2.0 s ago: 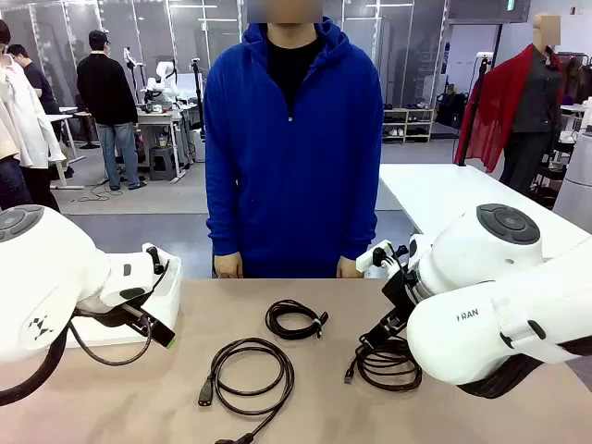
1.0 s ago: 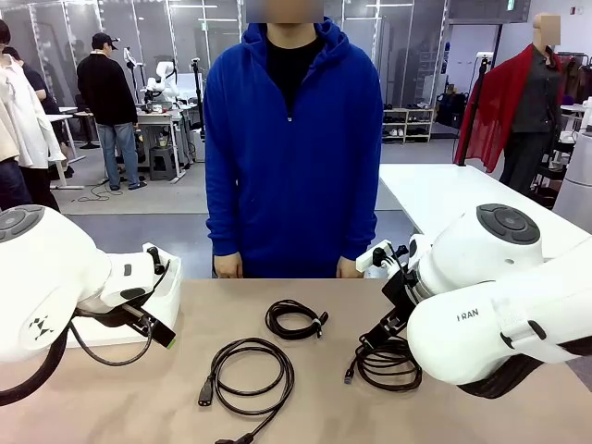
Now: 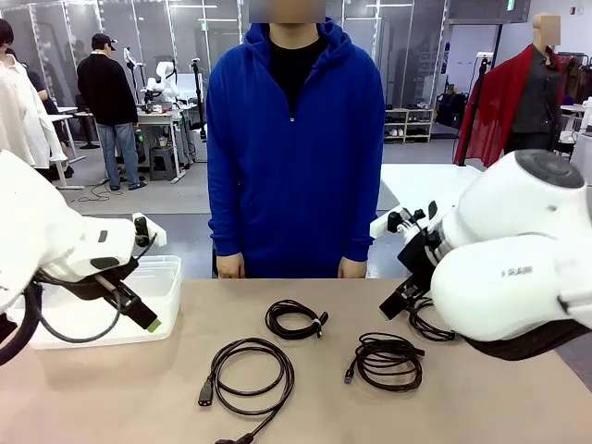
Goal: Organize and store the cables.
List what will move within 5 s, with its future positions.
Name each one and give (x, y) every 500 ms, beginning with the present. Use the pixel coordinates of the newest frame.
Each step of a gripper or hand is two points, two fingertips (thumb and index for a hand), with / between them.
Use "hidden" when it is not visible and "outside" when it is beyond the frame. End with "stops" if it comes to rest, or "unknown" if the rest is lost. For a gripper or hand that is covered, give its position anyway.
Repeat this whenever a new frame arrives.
thick black power cord: (248, 385) (248, 385) (248, 385) (248, 385) (248, 385) (248, 385) (248, 385) (243, 379) (250, 323) (284, 205) (309, 169)
hand on the left: (242, 277)/(236, 282) (242, 277)/(236, 282) (242, 277)/(236, 283) (242, 277)/(235, 284) (242, 278)/(235, 285) (250, 269)/(247, 277) (258, 281)/(260, 293) (252, 323)/(250, 337) (263, 282)/(262, 292) (281, 164)/(287, 173) (298, 140)/(303, 150)
hand on the right: (339, 277)/(346, 282) (339, 277)/(346, 282) (339, 276)/(345, 282) (339, 276)/(345, 282) (339, 276)/(346, 281) (339, 275)/(345, 280) (339, 271)/(344, 276) (341, 265)/(343, 272) (346, 258)/(346, 268) (350, 250)/(347, 264) (348, 216)/(343, 233)
robot's left gripper: (153, 327)/(126, 302) (109, 303)/(92, 273) (15, 276)/(7, 242) outside outside stops
robot's right gripper: (417, 290)/(385, 313) (453, 263)/(427, 289) (532, 234)/(508, 256) outside/(586, 254) outside outside outside outside outside outside outside

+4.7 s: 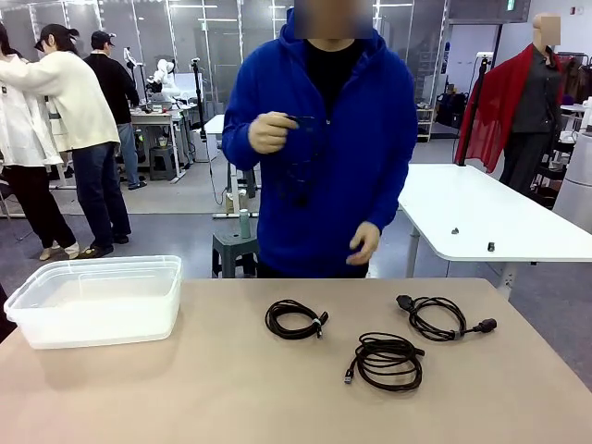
thick black power cord: (298, 157) (316, 177) (333, 190) (344, 194) (366, 193) (411, 178) (421, 187) (432, 187) (447, 176) (456, 162) (452, 159)
hand on the left: (289, 117)/(297, 126) (304, 156)/(307, 167) (316, 176)/(317, 191) (323, 176)/(324, 193) (347, 176)/(348, 193) (396, 158)/(404, 178) (412, 171)/(428, 187) (423, 174)/(438, 186) (437, 171)/(444, 183) (446, 172)/(443, 187) (448, 167)/(454, 182)
hand on the right: (352, 246)/(348, 262) (346, 196)/(340, 214) (342, 167)/(339, 184) (341, 172)/(345, 186) (359, 177)/(361, 191) (400, 173)/(398, 191) (417, 175)/(426, 197) (431, 174)/(449, 191) (445, 168)/(464, 179) (447, 162)/(472, 169) (453, 162)/(469, 170)
robot's right gripper: outside outside/(590, 260) (554, 250)/(549, 284) (507, 284)/(509, 319) (480, 304)/(490, 340) (461, 314)/(475, 347) (460, 310)/(473, 343) (458, 312)/(472, 346) (451, 320)/(466, 352) (451, 320)/(468, 352) (452, 330)/(460, 347)

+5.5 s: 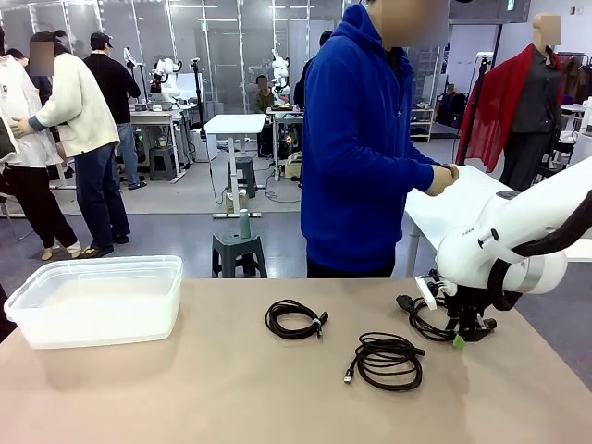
thick black power cord: (433, 172) (422, 185) (427, 183) (432, 181) (437, 179) (433, 182) (427, 184) (403, 188) (351, 191) (312, 193) (281, 194)
black power cord with grey strap: (441, 319) (442, 317) (446, 306) (450, 296) (453, 285) (447, 280) (440, 291) (415, 301) (380, 316) (341, 339) (302, 360)
small grey cable tie: hidden hidden hidden hidden hidden hidden hidden hidden (345, 170) (304, 174) (278, 175)
hand on the left: (450, 171)/(453, 180) (450, 178)/(448, 194) (451, 196)/(452, 211) (453, 215)/(456, 228) (455, 233)/(461, 244) (470, 225)/(479, 236) (454, 189)/(461, 195) (401, 164)/(404, 164) (343, 170)/(345, 166) (301, 175)/(305, 173) (275, 175)/(278, 179)
hand on the right: (449, 166)/(455, 175) (435, 165)/(441, 171) (429, 163)/(442, 166) (423, 162)/(443, 162) (417, 160)/(444, 157) (418, 160)/(439, 159) (410, 163)/(431, 163) (394, 162)/(401, 172) (344, 164)/(345, 177) (306, 169)/(310, 182) (286, 169)/(286, 182)
robot's right gripper: (455, 337)/(457, 340) (456, 335)/(458, 338) (465, 318)/(467, 322) (469, 306)/(471, 310) (466, 294)/(467, 298) (458, 288)/(459, 292) (453, 302)/(454, 307) (429, 311)/(430, 316) (395, 326)/(396, 331) (352, 345)/(353, 351) (318, 365)/(320, 370)

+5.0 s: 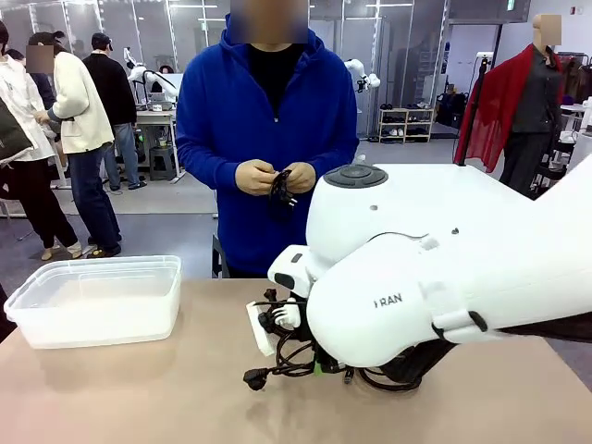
thick black power cord: (281, 194) (291, 191) (302, 188) (312, 188) (322, 189) (329, 187) (323, 185) (316, 187) (324, 192) (337, 196) (338, 199)
black power cord with grey strap: (302, 360) (288, 371) (276, 383) (277, 386) stops
small grey cable tie: (278, 175) (283, 177) (288, 180) (303, 177) (318, 175) (326, 174) hidden hidden hidden (339, 177) (346, 174)
hand on the left: (275, 175)/(278, 179) (282, 174)/(282, 182) (292, 175)/(290, 185) (304, 174)/(303, 183) (315, 173)/(317, 180) (322, 174)/(323, 181) (319, 173)/(320, 185) (315, 174)/(319, 189) (323, 179)/(327, 186) (335, 181)/(339, 177) (340, 180)/(347, 175)
hand on the right: (286, 169)/(286, 182) (294, 166)/(297, 178) (307, 163)/(308, 173) (318, 166)/(318, 176) (329, 168)/(327, 178) (331, 168)/(335, 177) (327, 169)/(331, 179) (323, 172)/(326, 183) (328, 173)/(333, 184) (342, 175)/(342, 190) (349, 177)/(344, 195)
robot's left gripper: outside outside outside outside outside outside outside outside outside (98, 296)/(90, 255) (166, 310)/(160, 266)
robot's right gripper: (318, 365)/(320, 370) (299, 376)/(301, 382) (288, 398)/(290, 404) (284, 402)/(286, 407) (285, 390)/(291, 416) (284, 385)/(291, 416) (291, 358)/(299, 400) (315, 336)/(323, 378) (354, 315)/(361, 355) (398, 289)/(405, 330) (455, 263)/(457, 301)

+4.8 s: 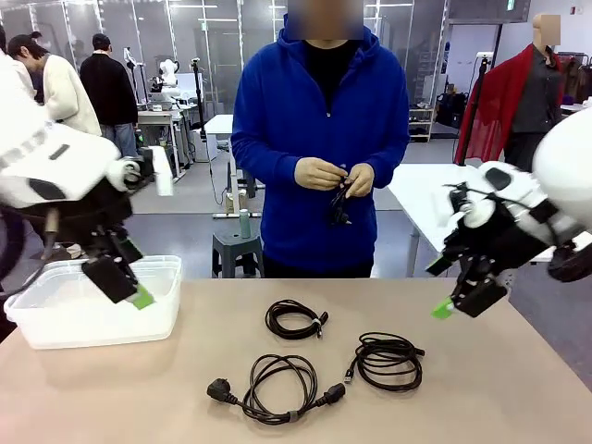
small grey cable tie: (344, 173) (348, 177) (339, 168) (336, 166) (332, 168) (331, 167) (335, 162) (336, 160) (334, 162) stops
hand on the left: (340, 179)/(347, 174) (340, 180)/(348, 177) (334, 179)/(340, 175) (331, 177)/(337, 172) (330, 176)/(334, 172) (330, 176)/(335, 170) (334, 171)/(339, 165) (334, 169)/(340, 164) (332, 169)/(338, 166) (329, 167)/(336, 162) (327, 166)/(333, 162)
hand on the right: (349, 179)/(347, 194) (350, 175)/(340, 197) (341, 178)/(338, 194) (339, 176)/(337, 189) (336, 175)/(335, 186) (337, 172)/(335, 183) (341, 170)/(337, 180) (341, 169)/(337, 178) (338, 167)/(334, 178) (337, 164)/(331, 174) (335, 161)/(334, 169)
robot's left gripper: (140, 302)/(135, 258) (207, 322)/(198, 278) (249, 354)/(238, 312) (256, 361)/(246, 319) (257, 361)/(246, 319) (270, 374)/(260, 331) (287, 402)/(278, 356) (290, 425)/(280, 377) (287, 438)/(276, 389) (287, 439)/(276, 390) (297, 434)/(285, 387)
robot's right gripper: (430, 276)/(434, 315) (496, 256)/(496, 290) (552, 260)/(548, 291) (557, 283)/(554, 311) (558, 278)/(555, 307) stops

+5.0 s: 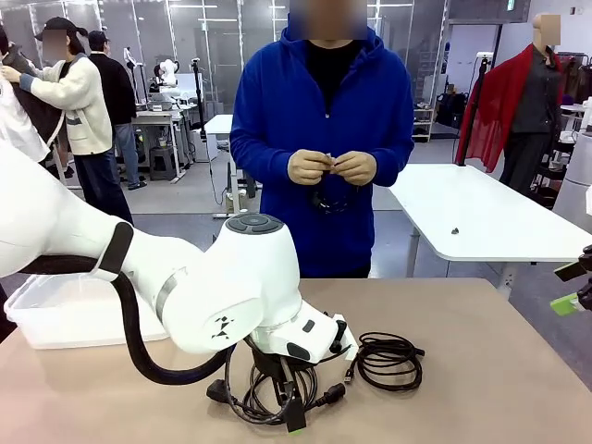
thick black power cord: (334, 190) (333, 183) (332, 181) (332, 187) (333, 191) (334, 191) (339, 197) (344, 196) (360, 217) (377, 239) (387, 252)
black power cord with grey strap: (278, 390) (278, 390) (278, 390) (278, 390) (279, 391) (281, 392) (286, 390) (289, 378) (284, 361) (280, 343) (278, 333)
small grey cable tie: (330, 159) (330, 155) (333, 161) (334, 168) (333, 170) (332, 168) (337, 180) (348, 179) (361, 207) (374, 235) (382, 253)
hand on the left: (327, 166)/(333, 162) (327, 166)/(332, 158) (324, 166)/(332, 158) (327, 170)/(334, 162) (329, 170)/(334, 168) (330, 168)/(333, 175) (339, 176)/(340, 190) (343, 179)/(349, 182) (352, 202)/(356, 211) (361, 224)/(363, 240) (366, 238)/(367, 257)
hand on the right: (335, 161)/(334, 169) (333, 155)/(334, 162) (337, 156)/(339, 165) (337, 163)/(337, 171) (335, 165)/(335, 173) (332, 162)/(334, 169) (342, 178)/(343, 184) (352, 176)/(352, 183) (374, 202)/(371, 211) (396, 228)/(389, 239) (409, 243)/(400, 256)
robot's left gripper: (297, 434)/(285, 387) (304, 440)/(291, 395) (303, 433)/(291, 390) (304, 435)/(292, 392) (302, 427)/(299, 419) (300, 430)/(297, 417) (300, 425)/(299, 420) (303, 406)/(301, 401) (289, 360)/(288, 355) (284, 356)/(284, 351) (283, 356)/(283, 350)

